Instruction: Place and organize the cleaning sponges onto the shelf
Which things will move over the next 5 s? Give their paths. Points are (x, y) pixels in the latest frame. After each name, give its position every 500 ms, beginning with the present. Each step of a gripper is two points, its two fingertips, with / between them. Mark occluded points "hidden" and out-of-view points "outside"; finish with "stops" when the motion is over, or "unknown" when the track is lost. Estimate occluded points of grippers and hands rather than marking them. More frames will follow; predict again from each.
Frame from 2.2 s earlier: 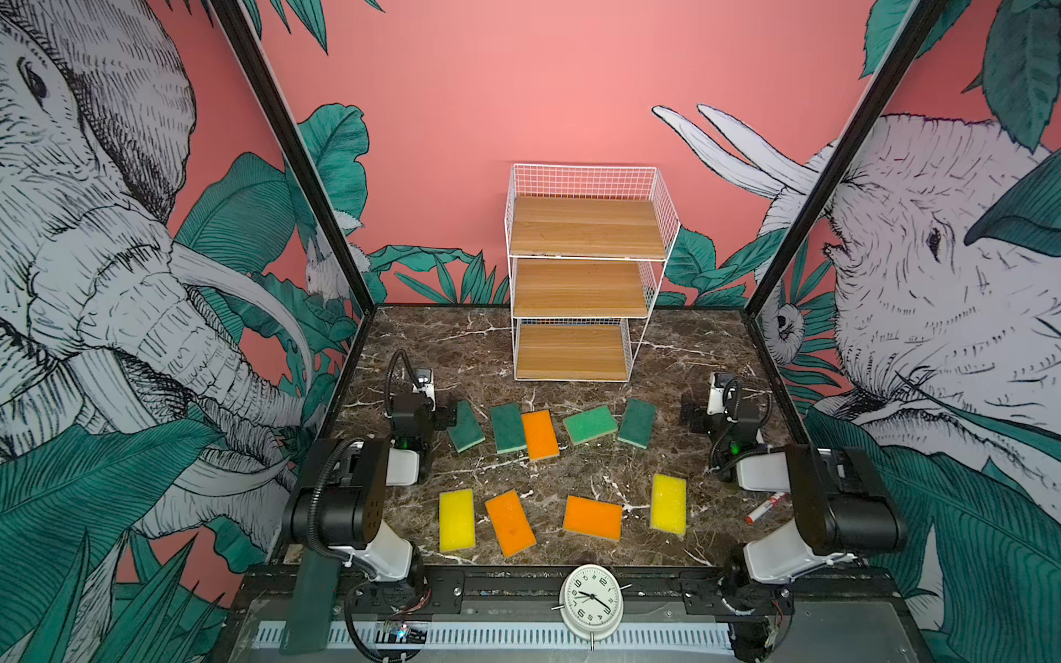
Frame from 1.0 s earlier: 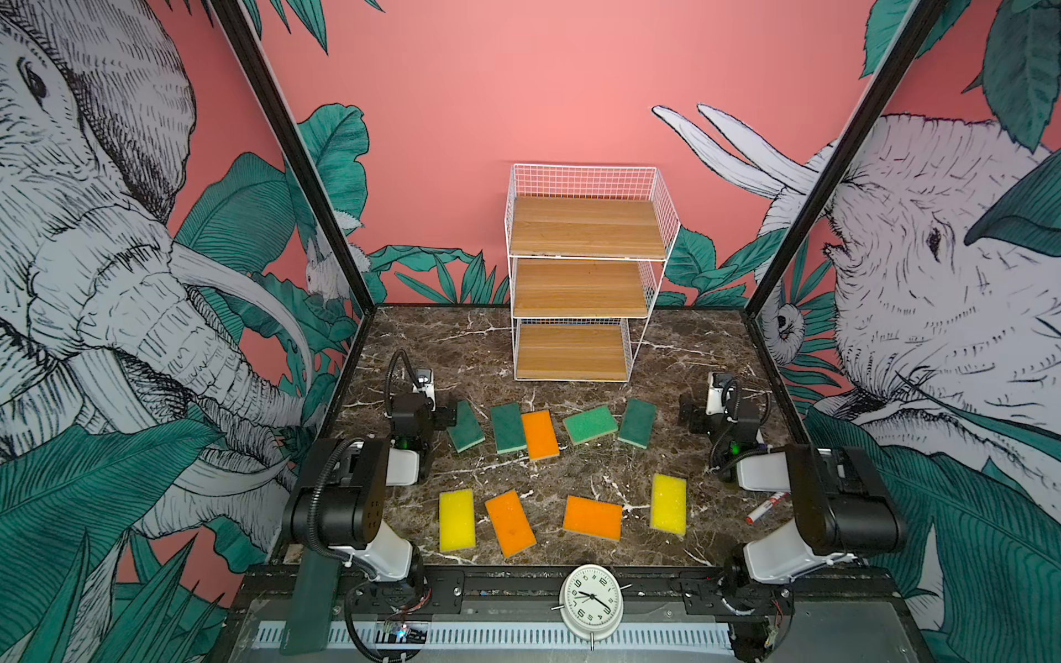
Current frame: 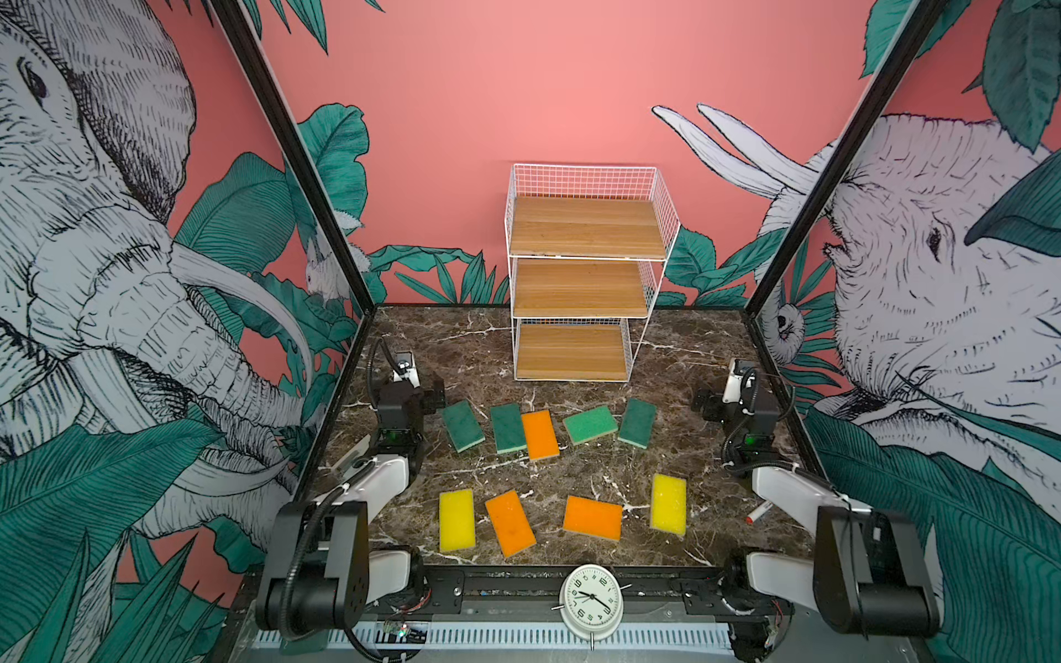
right gripper: (714, 383)/(746, 386) (724, 385)/(756, 391) (725, 399)/(756, 409) (706, 427)/(739, 435) (677, 456)/(713, 461) (658, 482)/(696, 484) (651, 495)/(690, 497) (649, 501)/(688, 503) (650, 502)/(686, 504) (652, 502)/(685, 503) (643, 480)/(676, 479)

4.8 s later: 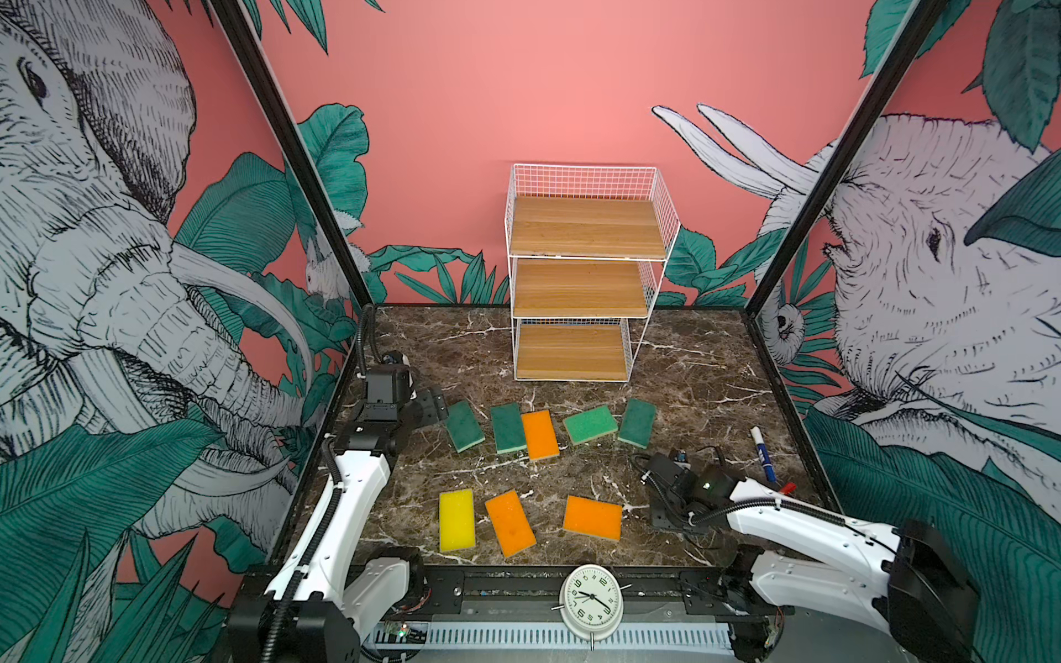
yellow sponge: hidden (645, 441) (622, 368) (603, 298) (632, 224) (634, 206) (628, 205) (630, 204) (632, 216) stops
left gripper: (391, 386)/(424, 381) (386, 375)/(421, 370) (381, 350)/(416, 345) (381, 346)/(416, 341) stops
right gripper: (652, 501)/(685, 502) (630, 449)/(663, 444) (607, 378)/(642, 370) (587, 308)/(623, 298) (613, 234)/(652, 229) (616, 214)/(654, 212) (611, 212)/(647, 211) (612, 211)/(648, 211) (611, 212)/(654, 212) (610, 212)/(655, 212) (622, 211)/(666, 211)

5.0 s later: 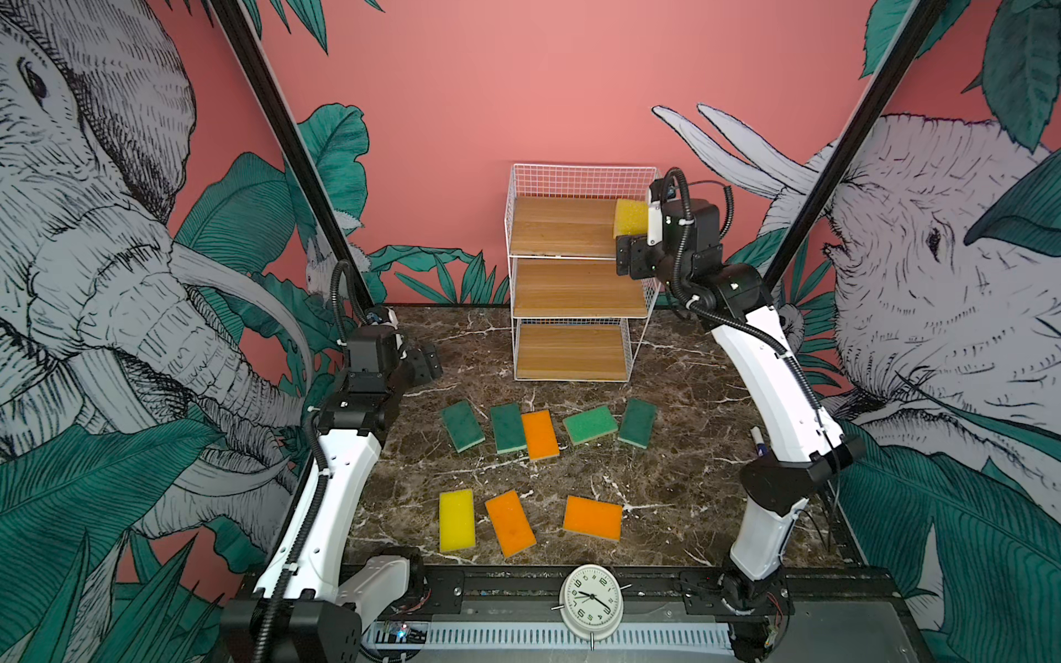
left gripper: (381, 338)/(416, 333) (378, 336)/(413, 331) (383, 338)/(418, 333) (384, 338)/(419, 333) (385, 338)/(420, 333) (386, 338)/(421, 333) (385, 342)/(420, 338) (385, 348)/(420, 345) (398, 370)/(433, 370) (439, 401)/(472, 401) (446, 418)/(479, 414)
right gripper: (622, 211)/(666, 211) (638, 202)/(680, 201) (622, 204)/(660, 202) (624, 206)/(661, 204) (626, 207)/(662, 206) (628, 209)/(663, 207) (631, 225)/(667, 223) (634, 245)/(670, 242) (638, 313)/(675, 310) (632, 373)/(666, 370) (635, 388)/(670, 385)

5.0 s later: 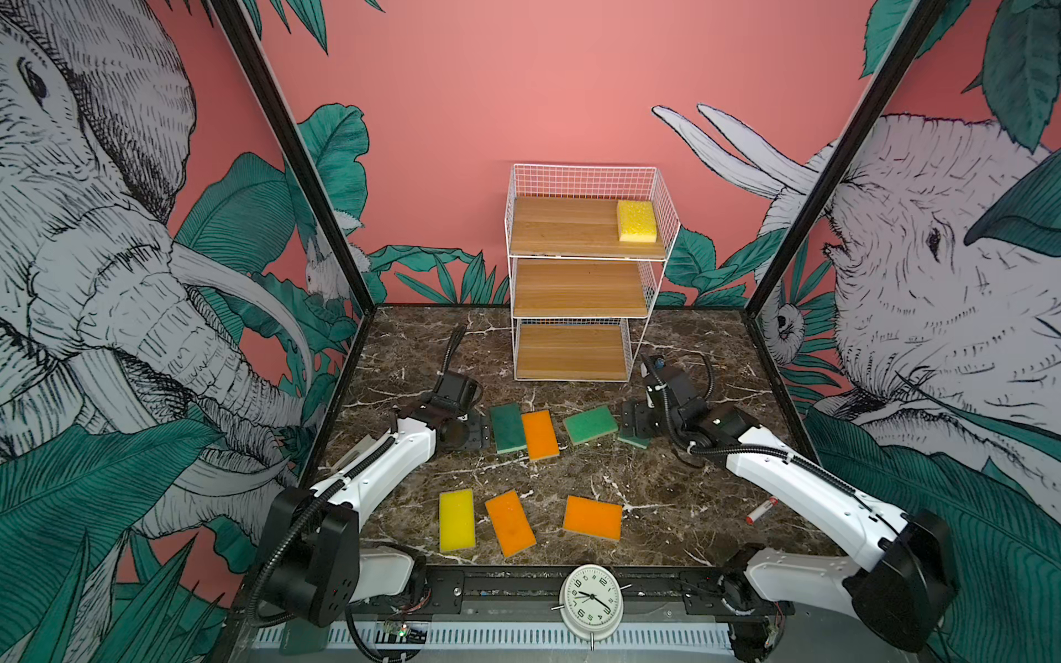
dark green sponge: (462, 426) hidden hidden hidden hidden hidden (451, 386) (454, 331) (491, 255) (535, 209) (549, 197)
left gripper: (446, 418)/(479, 414) (446, 425)/(480, 420) (447, 428)/(480, 421) (448, 429)/(479, 421) (449, 429)/(477, 421) (448, 424)/(476, 416) (439, 395)/(469, 391) (436, 335)/(469, 333) (471, 262)/(507, 262) (516, 217)/(555, 217) (530, 206)/(567, 204)
right gripper: (635, 388)/(670, 385) (632, 391)/(667, 387) (632, 391)/(666, 388) (632, 391)/(666, 388) (632, 391)/(666, 388) (632, 392)/(666, 388) (632, 394)/(666, 391) (634, 393)/(669, 390) (643, 396)/(678, 393) (648, 401)/(683, 398) (652, 404)/(686, 401)

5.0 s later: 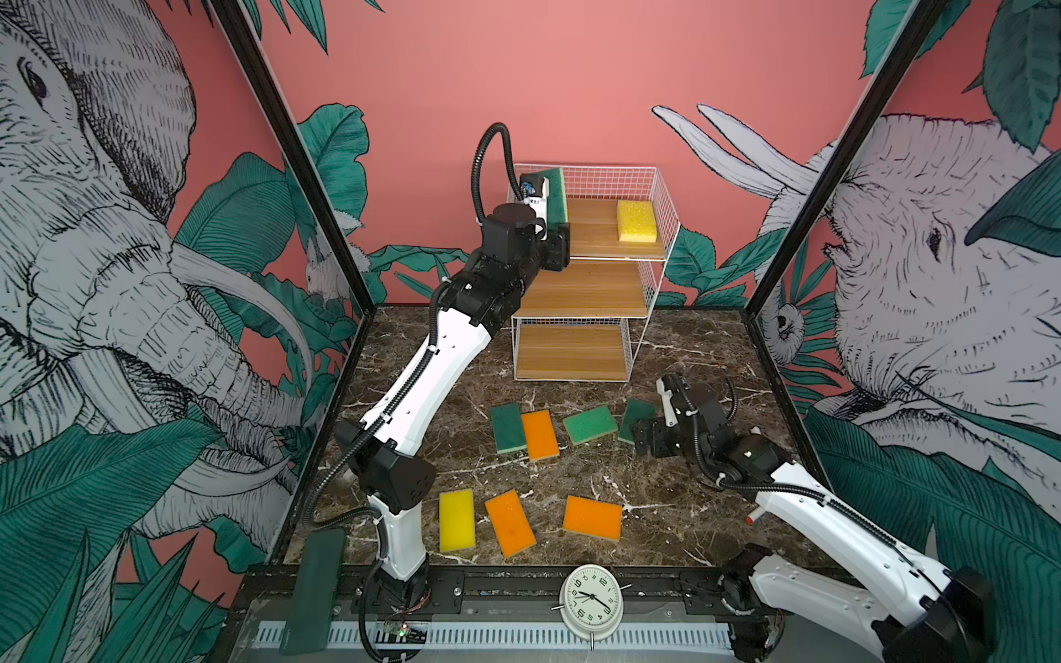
dark green sponge: (549, 197) (562, 193) (549, 196) (539, 204) (535, 219) hidden hidden hidden hidden hidden hidden

